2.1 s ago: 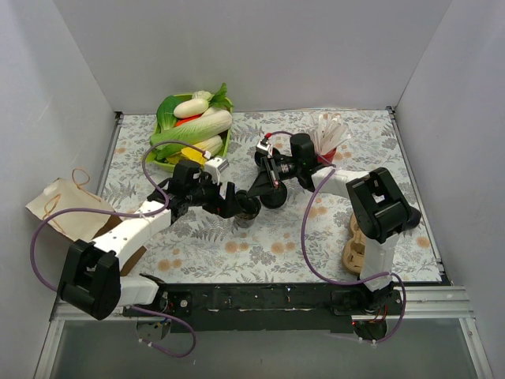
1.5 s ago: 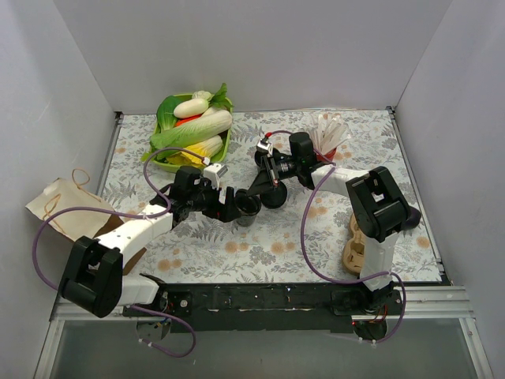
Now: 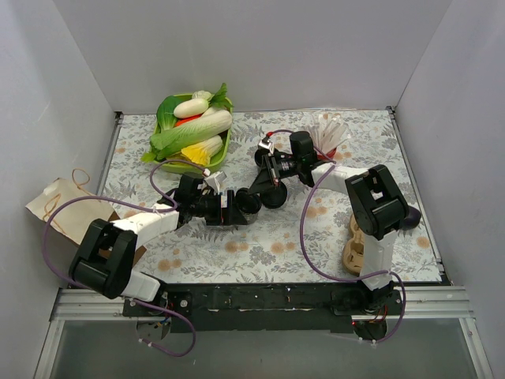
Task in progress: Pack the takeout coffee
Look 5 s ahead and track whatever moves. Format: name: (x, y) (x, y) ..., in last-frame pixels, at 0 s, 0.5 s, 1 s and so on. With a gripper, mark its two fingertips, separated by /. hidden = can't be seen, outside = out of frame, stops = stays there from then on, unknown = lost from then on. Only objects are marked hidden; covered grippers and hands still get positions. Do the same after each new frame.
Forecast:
robot's left gripper: (231, 223)/(247, 222) (235, 219)/(249, 215) (232, 218)/(246, 213) stops

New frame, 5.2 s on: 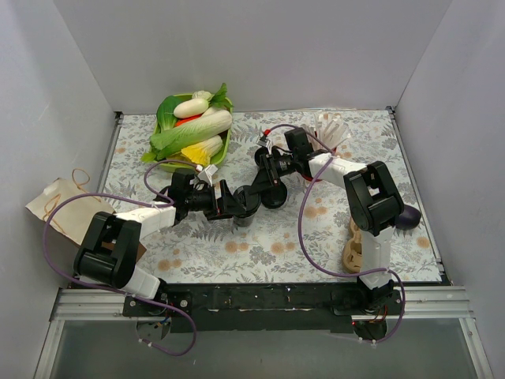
dark coffee cup: (245, 211) (245, 211) (245, 211) (244, 213) (244, 214) (244, 216) (244, 218) (242, 219) (239, 221) stops
black cup lid: (246, 201) (246, 201) (245, 202) (244, 205) (243, 206) (243, 209) (244, 211) (242, 214) (239, 216) stops
robot's left gripper: (232, 215)/(245, 211) (232, 216)/(245, 211) (232, 216)/(245, 211) (232, 217)/(245, 212) (231, 215)/(244, 211) (231, 215)/(244, 211) (230, 213)/(243, 209) (230, 214)/(243, 210) (227, 213)/(240, 209) (223, 215)/(237, 211) (206, 197)/(217, 200)
robot's right gripper: (248, 191)/(250, 191) (248, 192)/(250, 191) (246, 197)/(248, 195) (244, 199)/(246, 195) (244, 202)/(247, 197) (243, 202)/(246, 198) (244, 204)/(248, 201) (244, 208)/(247, 204) (241, 208)/(246, 202) (237, 213)/(242, 201) (235, 216)/(240, 202)

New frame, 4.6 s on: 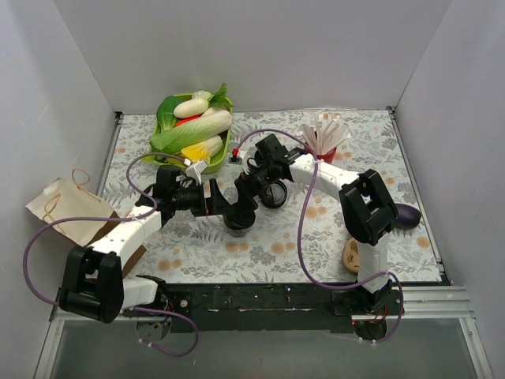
robot's left gripper: (220, 211)/(235, 210) (205, 207)/(210, 208) (213, 225)/(217, 225) (216, 224)/(221, 224) (207, 223)/(220, 223) (215, 211)/(225, 213) (220, 216)/(229, 214) (222, 222)/(230, 217) (225, 224)/(232, 217) stops
robot's right gripper: (236, 214)/(241, 201) (234, 215)/(240, 202) (230, 217)/(235, 202) (227, 216)/(232, 201) (231, 206)/(236, 196) (239, 203)/(243, 198) (240, 208)/(244, 205) (238, 210)/(244, 210) (239, 212)/(243, 215) (241, 212)/(241, 214) (242, 211)/(239, 210)

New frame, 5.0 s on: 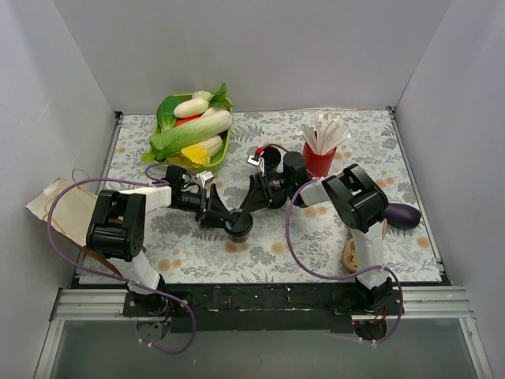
robot's right gripper: (242, 211)/(239, 209) (234, 194)/(233, 182) (241, 223)/(232, 202) (247, 230)/(235, 210) (245, 229)/(233, 209) (244, 230)/(234, 212) (243, 230)/(233, 213) (245, 234)/(234, 217) (245, 231)/(237, 210) (245, 215)/(244, 199) (238, 213)/(243, 211)

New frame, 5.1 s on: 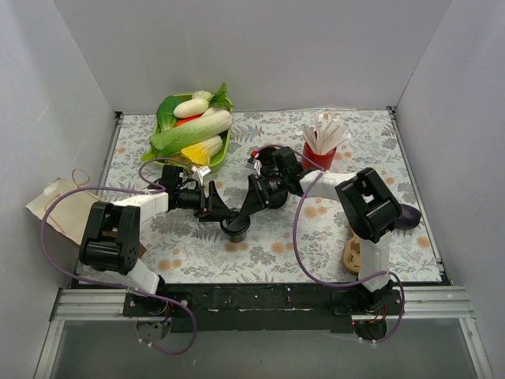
dark coffee cup: (235, 227) (235, 230) (236, 234) (235, 233) (235, 233) (235, 233) (229, 228) (210, 209) (199, 194) (194, 187) (194, 187)
black cup lid: (235, 222) (235, 225) (236, 229) (235, 229) (234, 228) (234, 228) (229, 224) (209, 204) (197, 188) (193, 182) (193, 182)
robot's left gripper: (224, 219)/(232, 214) (224, 223)/(232, 218) (225, 227)/(232, 223) (223, 224)/(233, 219) (217, 198)/(231, 198) (193, 164)/(214, 166) (190, 167)/(212, 168) (184, 170)/(208, 170) (175, 157)/(201, 157) (190, 142)/(213, 146) (197, 141)/(217, 144)
robot's right gripper: (238, 214)/(243, 214) (242, 221)/(245, 221) (243, 227)/(243, 225) (239, 223)/(239, 218) (237, 212)/(237, 201) (259, 240)/(256, 217) (243, 242)/(249, 222) (215, 225)/(224, 207) (202, 200)/(213, 185) (241, 193)/(251, 172) (336, 202)/(358, 195)

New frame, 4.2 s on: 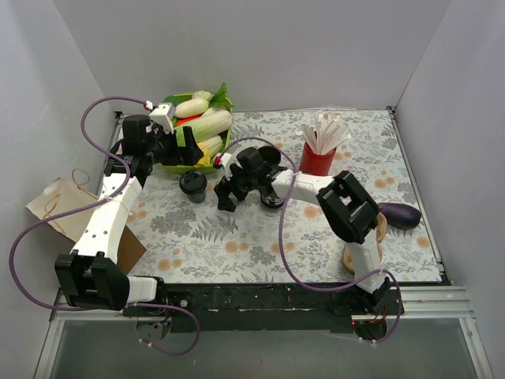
brown cardboard cup carrier: (364, 242) (364, 242) (364, 242) (364, 242) (362, 237) (361, 233) (361, 233) (361, 233) (361, 233) (366, 227) (369, 223)
robot's left gripper: (178, 152)/(204, 153) (195, 141)/(216, 145) (196, 140)/(217, 143) (197, 143)/(218, 146) (198, 148)/(219, 150) (199, 148)/(219, 151) (200, 148)/(220, 150) (200, 148)/(220, 151) (200, 149)/(220, 151) (202, 150)/(221, 152) (199, 140)/(219, 146)
robot's right gripper: (219, 206)/(229, 189) (291, 186)/(308, 172) (357, 209)/(379, 204) (359, 244)/(375, 241) (360, 243)/(373, 242) (364, 224)/(369, 221) (356, 228)/(375, 221) (358, 234)/(373, 231) (360, 234)/(368, 232) (371, 219)/(378, 216) (373, 213)/(373, 213)

